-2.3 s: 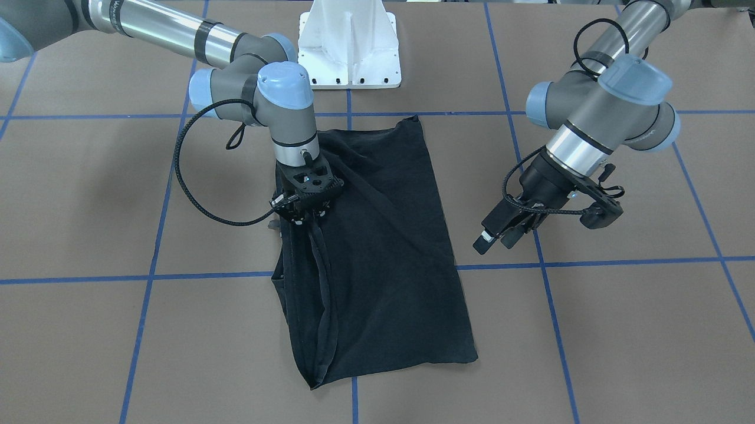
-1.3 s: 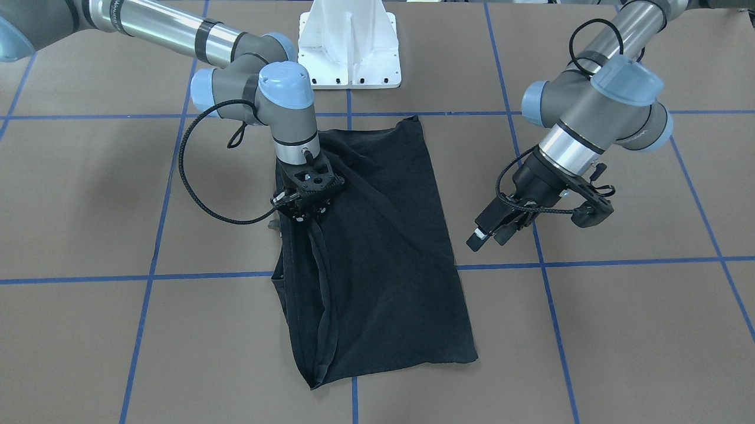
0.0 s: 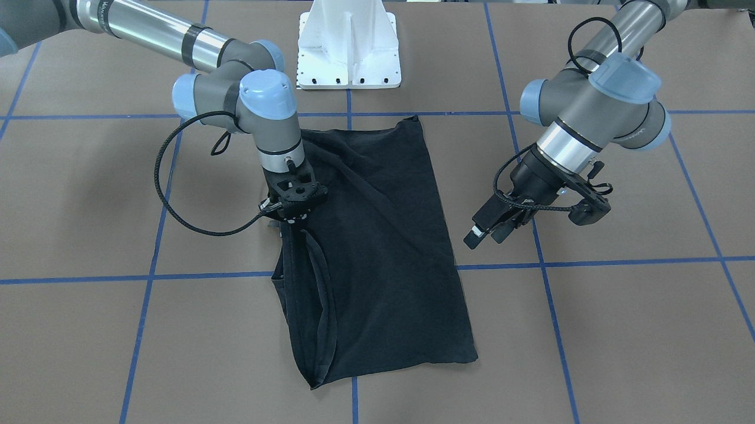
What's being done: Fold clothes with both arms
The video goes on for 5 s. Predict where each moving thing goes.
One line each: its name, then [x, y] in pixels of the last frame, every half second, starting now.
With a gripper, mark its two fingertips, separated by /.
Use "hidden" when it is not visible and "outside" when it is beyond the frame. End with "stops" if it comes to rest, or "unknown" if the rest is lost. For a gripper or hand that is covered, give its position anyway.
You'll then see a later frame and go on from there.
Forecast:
black garment: [372, 252] [361, 249] [353, 247] stops
robot's left gripper: [494, 240]/[469, 244] [494, 241]/[468, 245] [493, 241]/[468, 245] [492, 241]/[467, 244] [488, 233]/[462, 231] [477, 209]/[449, 197] [471, 201]/[442, 186] [469, 200]/[441, 184] stops
robot's right gripper: [299, 227]/[299, 227] [281, 214]/[281, 214] [273, 208]/[271, 209] [287, 211]/[259, 223] [323, 225]/[281, 241] [329, 248]/[287, 263] [317, 262]/[276, 278] [304, 269]/[263, 285] [300, 271]/[258, 287] [292, 273]/[249, 290] [298, 271]/[256, 289]

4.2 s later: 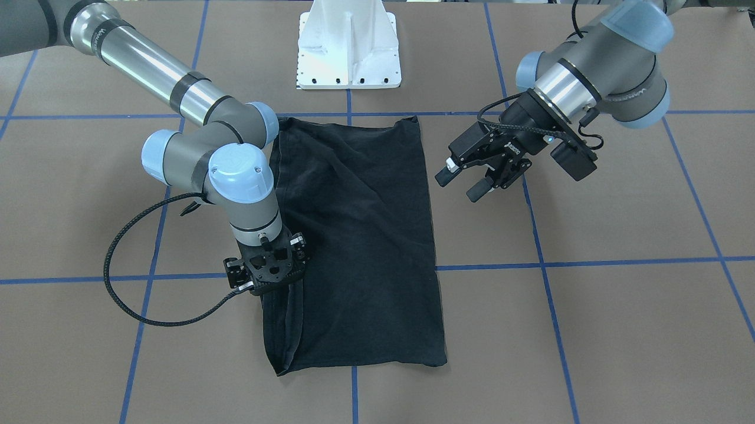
robot's right gripper: [297, 272]/[255, 289] [291, 274]/[248, 291] [305, 267]/[264, 285] [307, 262]/[267, 279] [302, 263]/[261, 280] [294, 269]/[252, 286] [286, 273]/[243, 292] [301, 268]/[259, 287] [301, 261]/[261, 280] [291, 265]/[251, 284] [280, 272]/[238, 291]

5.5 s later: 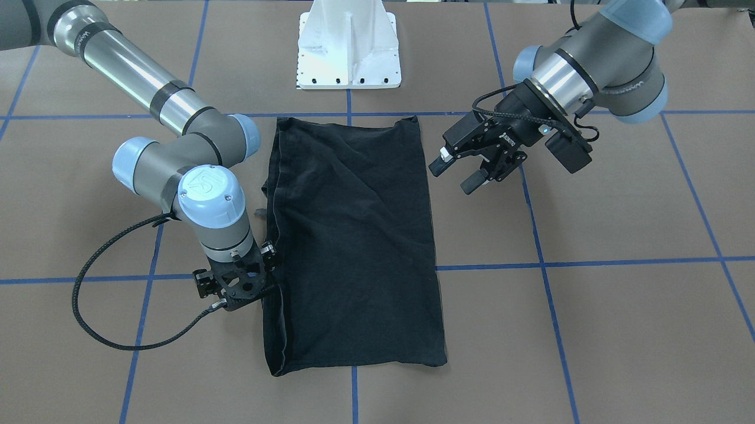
robot's left gripper: [462, 190]/[433, 172] [464, 191]/[434, 173] [465, 191]/[436, 173] [465, 190]/[435, 172] [463, 190]/[434, 172] [463, 189]/[434, 171] [464, 190]/[435, 172] [464, 180]/[435, 162] [441, 135]/[416, 121] [410, 116]/[391, 107] [415, 123]/[397, 117]
robot's right gripper: [265, 277]/[222, 296] [278, 279]/[234, 300] [295, 289]/[249, 310] [293, 303]/[248, 324] [288, 306]/[244, 327] [278, 309]/[234, 328] [269, 314]/[224, 334] [268, 283]/[221, 304] [250, 221]/[202, 237] [261, 176]/[216, 186] [267, 158]/[228, 168]

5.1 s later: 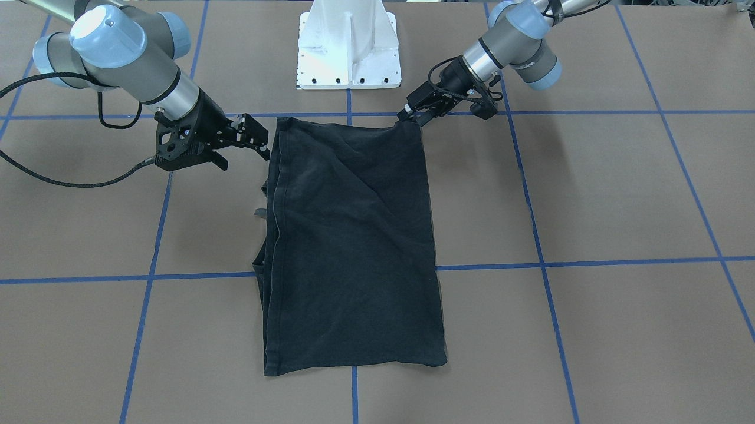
robot's left gripper: [416, 124]/[398, 119] [420, 128]/[401, 124] [416, 123]/[397, 119] [411, 123]/[397, 120] [413, 124]/[398, 121] [408, 124]/[396, 122] [401, 123]/[400, 122] stops
robot's right gripper: [268, 157]/[229, 167] [273, 152]/[235, 161] [274, 150]/[236, 159] [273, 149]/[236, 159] [274, 149]/[237, 159] [274, 149]/[236, 158] [278, 146]/[241, 154] [302, 136]/[267, 139] [307, 130]/[273, 127] [309, 121]/[275, 117] [309, 122]/[275, 117]

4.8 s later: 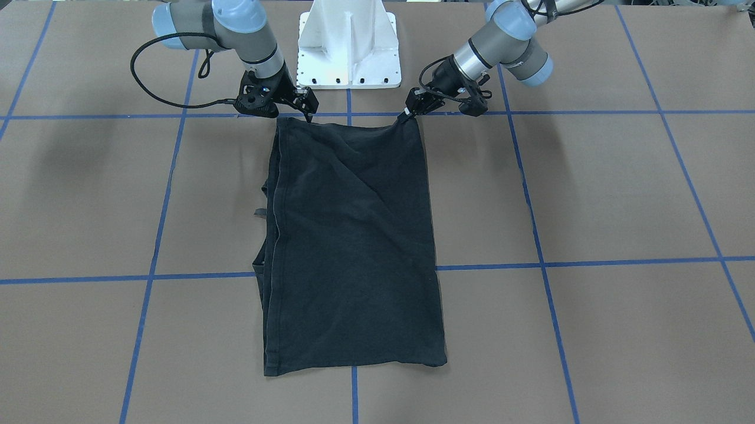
black garment: [352, 247] [352, 247] [352, 247] [352, 247] [352, 247] [352, 247] [352, 247] [352, 248] [352, 248] [352, 234] [352, 217]
robot's left gripper: [400, 121]/[399, 121] [400, 122]/[400, 122] [401, 122]/[400, 122] [401, 123]/[400, 122] [401, 123]/[400, 122] [401, 123]/[400, 122] [401, 122]/[400, 122] [402, 123]/[401, 123] [402, 123]/[401, 122] [400, 113]/[399, 113] [397, 92]/[396, 92]
robot's right gripper: [309, 120]/[275, 116] [310, 125]/[276, 120] [312, 129]/[279, 124] [311, 131]/[278, 126] [312, 130]/[278, 125] [312, 129]/[278, 124] [311, 130]/[280, 125] [309, 129]/[287, 126] [305, 128]/[304, 128] [304, 125]/[302, 124] [298, 100]/[296, 100]

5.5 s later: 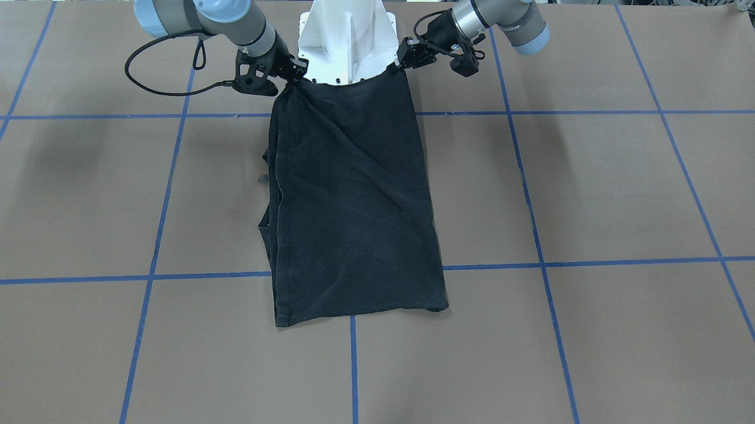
black garment: [352, 201] [354, 205] [356, 209] [359, 213] [361, 223] [360, 226] stops
robot's left gripper: [387, 66]/[386, 66] [400, 45]/[399, 45] [393, 84]/[392, 84] [409, 163]/[408, 162] [418, 215]/[417, 215] [416, 228]/[415, 228] [419, 232]/[418, 232] [418, 238]/[417, 238] [432, 241]/[413, 244] [452, 240]/[426, 245] [500, 229]/[468, 231]
robot's right gripper: [296, 77]/[294, 77] [292, 88]/[291, 88] [294, 114]/[292, 114] [305, 142]/[303, 142] [295, 198]/[293, 198] [300, 226]/[298, 225] [301, 238]/[299, 238] [302, 245]/[294, 242] [315, 249]/[279, 236] [312, 249]/[275, 236] [256, 251]/[213, 237]

